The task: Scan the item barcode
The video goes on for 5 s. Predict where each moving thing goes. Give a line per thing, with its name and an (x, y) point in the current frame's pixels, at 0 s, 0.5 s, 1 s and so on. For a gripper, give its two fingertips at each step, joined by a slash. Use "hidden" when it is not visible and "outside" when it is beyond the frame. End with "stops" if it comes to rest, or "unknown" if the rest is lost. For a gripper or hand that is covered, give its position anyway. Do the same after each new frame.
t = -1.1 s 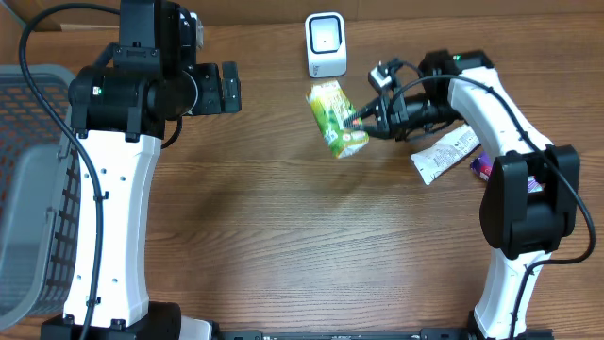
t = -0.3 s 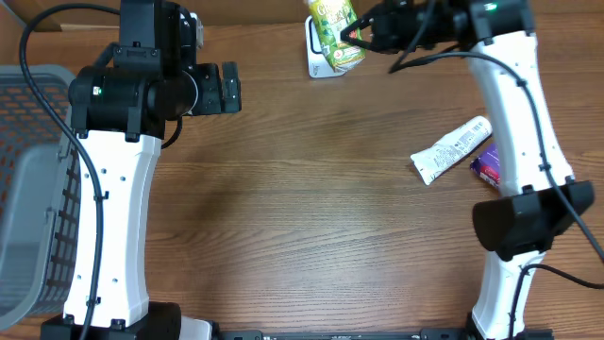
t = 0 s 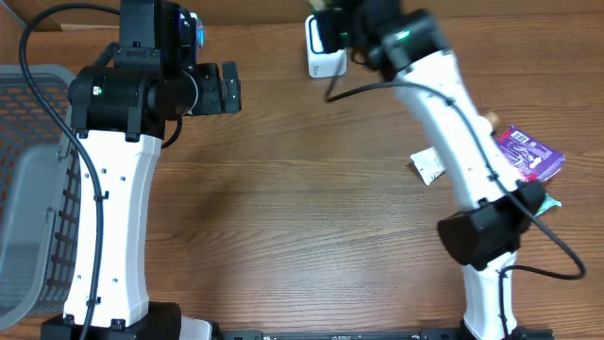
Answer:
green and yellow snack pouch: (322, 8) hidden hidden hidden hidden (485, 110) (475, 145) (471, 159) stops
right gripper: (319, 13)/(324, 19) (312, 8)/(320, 9) (313, 19)/(321, 19) (308, 24)/(316, 23) (313, 52)/(322, 52) (470, 106)/(482, 110) (469, 121)/(485, 130) (469, 124)/(489, 136) (468, 118)/(494, 132) (467, 113)/(498, 129) (499, 93)/(564, 111)

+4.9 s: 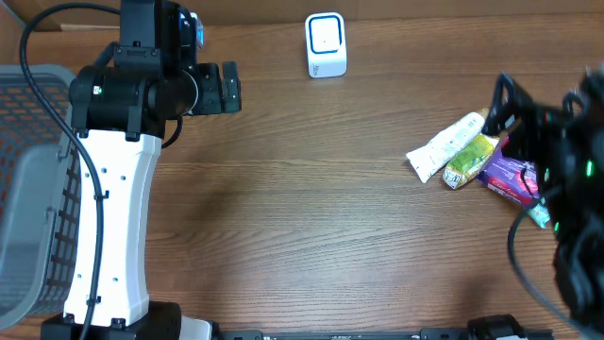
left gripper: (231, 66)/(234, 108) (231, 66)/(234, 108) (231, 66)/(234, 108) (231, 66)/(234, 108) (231, 66)/(234, 108) (227, 76)/(238, 116) (211, 128)/(261, 156) (201, 159)/(259, 180) (193, 185)/(252, 202) (189, 190)/(248, 205) (189, 190)/(248, 205)
right gripper: (502, 75)/(570, 94) (488, 165)/(541, 177) (473, 181)/(523, 192) stops

